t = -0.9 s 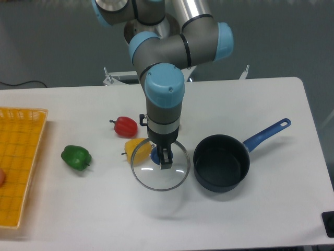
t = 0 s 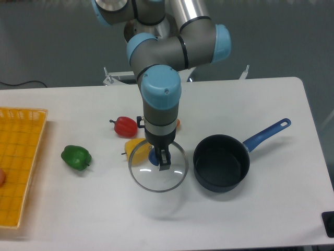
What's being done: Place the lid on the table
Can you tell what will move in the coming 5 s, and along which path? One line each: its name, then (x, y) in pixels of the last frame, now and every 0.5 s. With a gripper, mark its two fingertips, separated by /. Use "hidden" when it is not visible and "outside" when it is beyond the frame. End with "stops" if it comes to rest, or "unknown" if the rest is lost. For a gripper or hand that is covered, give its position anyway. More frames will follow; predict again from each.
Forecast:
glass lid with blue knob: (158, 165) (152, 171) (146, 178) (143, 183) (144, 185) stops
gripper: (162, 166)/(159, 149) (152, 172)/(148, 155) (149, 181)/(144, 164) (146, 186)/(141, 170) (146, 188)/(142, 172) (147, 190)/(143, 175) stops

